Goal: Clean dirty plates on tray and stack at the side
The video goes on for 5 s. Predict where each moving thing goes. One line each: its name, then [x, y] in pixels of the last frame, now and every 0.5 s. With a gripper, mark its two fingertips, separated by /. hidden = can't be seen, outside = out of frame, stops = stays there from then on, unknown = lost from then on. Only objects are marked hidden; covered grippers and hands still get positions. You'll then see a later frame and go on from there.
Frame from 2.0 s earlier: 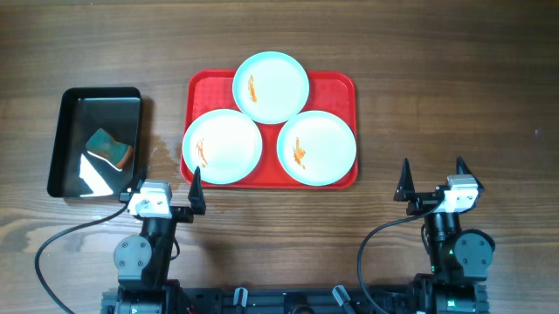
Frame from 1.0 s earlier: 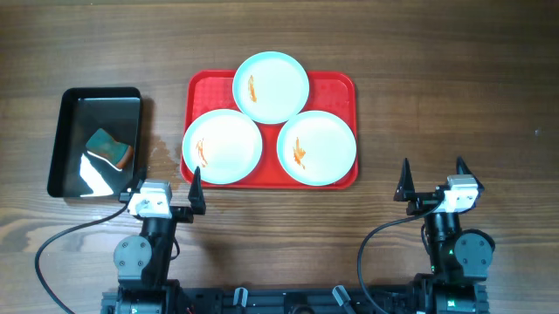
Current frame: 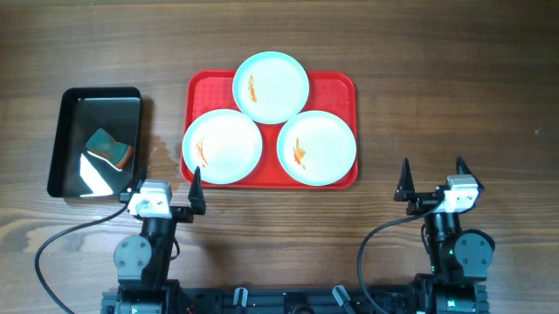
robot's left gripper: [148, 164]/[196, 167] [148, 164]/[196, 167] [211, 170]/[241, 202] [160, 132]/[199, 120] [65, 143]/[91, 103] [86, 164]/[104, 137] [91, 154]/[108, 131] [103, 143]/[103, 143] [90, 162]/[114, 129] [110, 161]/[123, 140] [117, 153]/[122, 144]

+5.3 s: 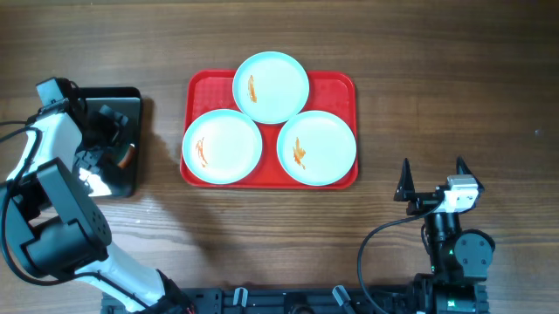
green and orange sponge: [113, 150] [114, 150] [115, 150] [106, 135] [77, 98] [57, 81] [42, 69] [46, 73] [96, 125] [118, 137] [168, 113]
robot's left gripper: [106, 160]/[127, 126] [109, 154]/[122, 132] [114, 152]/[122, 139] [98, 126]/[98, 126] [61, 85]/[61, 85] [92, 118]/[92, 118] [76, 102]/[76, 102] [31, 61]/[32, 61] [50, 69]/[50, 69] [94, 120]/[94, 120] [184, 109]/[184, 109]

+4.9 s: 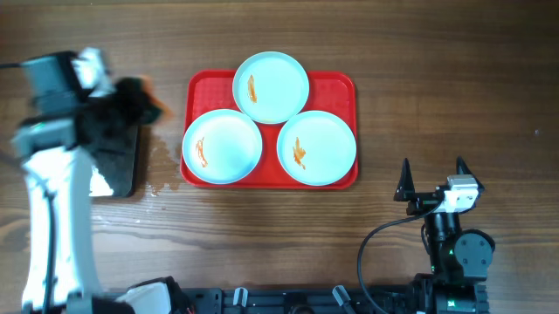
green and orange sponge: [152, 104] [231, 148] [218, 159] [221, 156] [222, 155] [223, 155] [223, 155] [223, 155] [223, 155] [227, 150] [233, 150]
robot's left gripper: [148, 97]/[148, 97] [234, 141]/[234, 141] [217, 151]/[217, 151] [223, 146]/[223, 146] [224, 146]/[224, 146] [224, 147]/[224, 147] [224, 147]/[224, 147] [224, 147]/[224, 147] [223, 148]/[223, 148] [228, 136]/[228, 136] [238, 139]/[238, 139]
robot's right gripper: [408, 159]/[457, 158] [408, 159]/[457, 158] [408, 159]/[457, 158] [396, 161]/[438, 151] [390, 130]/[410, 117] [283, 80]/[303, 83] [253, 125]/[271, 122] [260, 129]/[271, 127] [258, 131]/[259, 131] [256, 135]/[257, 135] [262, 141]/[262, 141]

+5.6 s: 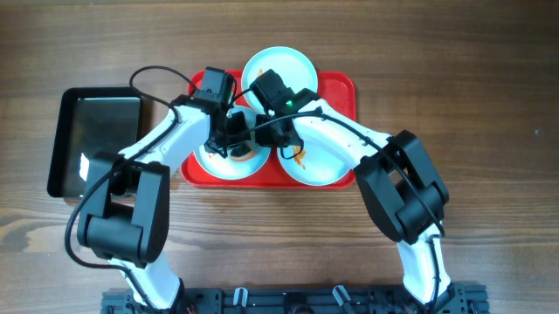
green and orange sponge: [240, 151] [215, 154] [231, 142] [238, 140] [222, 148] [235, 155] [221, 159] [220, 147] [244, 134] [237, 142] [218, 152]
robot's left gripper: [242, 140]/[243, 140] [207, 146]/[207, 146] [229, 130]/[229, 130] [233, 130]/[233, 129] [207, 148]/[208, 148] [247, 141]/[247, 141] [206, 154]/[206, 154] [220, 131]/[220, 131] [248, 125]/[248, 125] [217, 136]/[218, 136] [215, 143]/[215, 143]

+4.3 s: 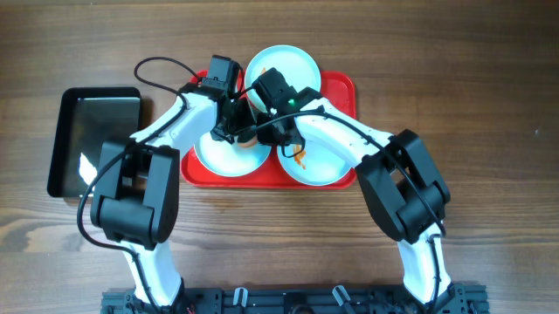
green and orange sponge: [246, 137] [227, 147] [215, 154] [208, 158] [202, 161] [205, 154] [198, 153] stops
light blue plate: [232, 140] [231, 141] [229, 143] [227, 145] [227, 143] [240, 115] [247, 91] [257, 89] [260, 91] [249, 104] [247, 125]
robot's left gripper: [245, 128]/[245, 128] [201, 149]/[201, 149] [240, 120]/[240, 120] [239, 134]/[239, 134] [195, 156]/[195, 156] [203, 139]/[204, 139] [195, 140]/[195, 140] [193, 140]/[193, 140] [194, 144]/[194, 143] stops
robot's right gripper: [270, 137]/[270, 137] [269, 138]/[269, 138] [268, 138]/[268, 138] [267, 139]/[267, 139] [263, 141]/[263, 141] [276, 118]/[276, 118] [298, 83]/[298, 83] [290, 88]/[290, 87] [289, 89]/[289, 89] [286, 98]/[286, 98] [282, 110]/[282, 110]

